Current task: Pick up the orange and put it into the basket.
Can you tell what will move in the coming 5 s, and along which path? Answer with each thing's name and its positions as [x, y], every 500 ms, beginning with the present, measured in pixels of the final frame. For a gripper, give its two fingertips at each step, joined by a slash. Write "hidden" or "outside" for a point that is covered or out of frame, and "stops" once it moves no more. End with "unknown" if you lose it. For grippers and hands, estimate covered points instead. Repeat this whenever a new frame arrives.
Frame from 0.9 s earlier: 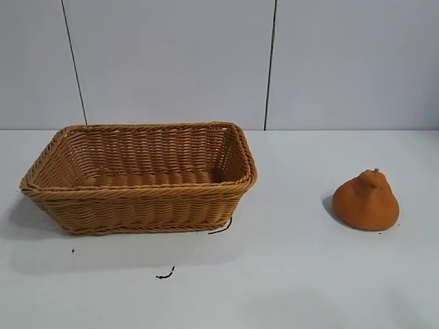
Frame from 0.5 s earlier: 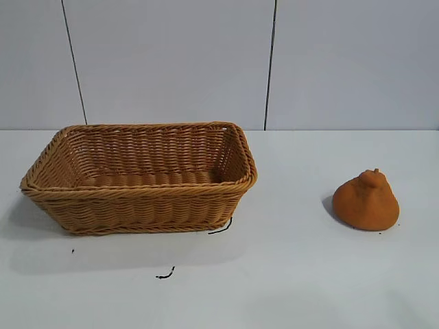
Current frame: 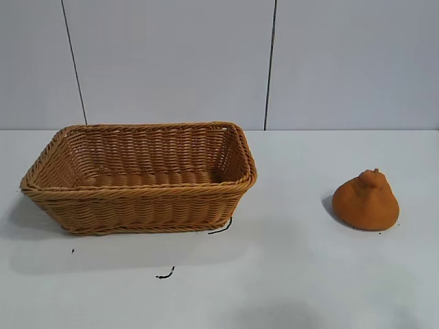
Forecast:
orange with knobby top: [366, 202] [366, 202] [366, 202] [366, 202] [351, 164] [320, 87] [265, 75] [184, 133] [143, 190] [143, 185] [143, 182]
black robot gripper: outside outside outside outside [337, 168]/[379, 159] [309, 91]/[348, 78] [256, 79]/[292, 64] [175, 137]/[208, 123] [121, 165]/[175, 155] [199, 104]/[255, 99] [292, 75]/[351, 74]

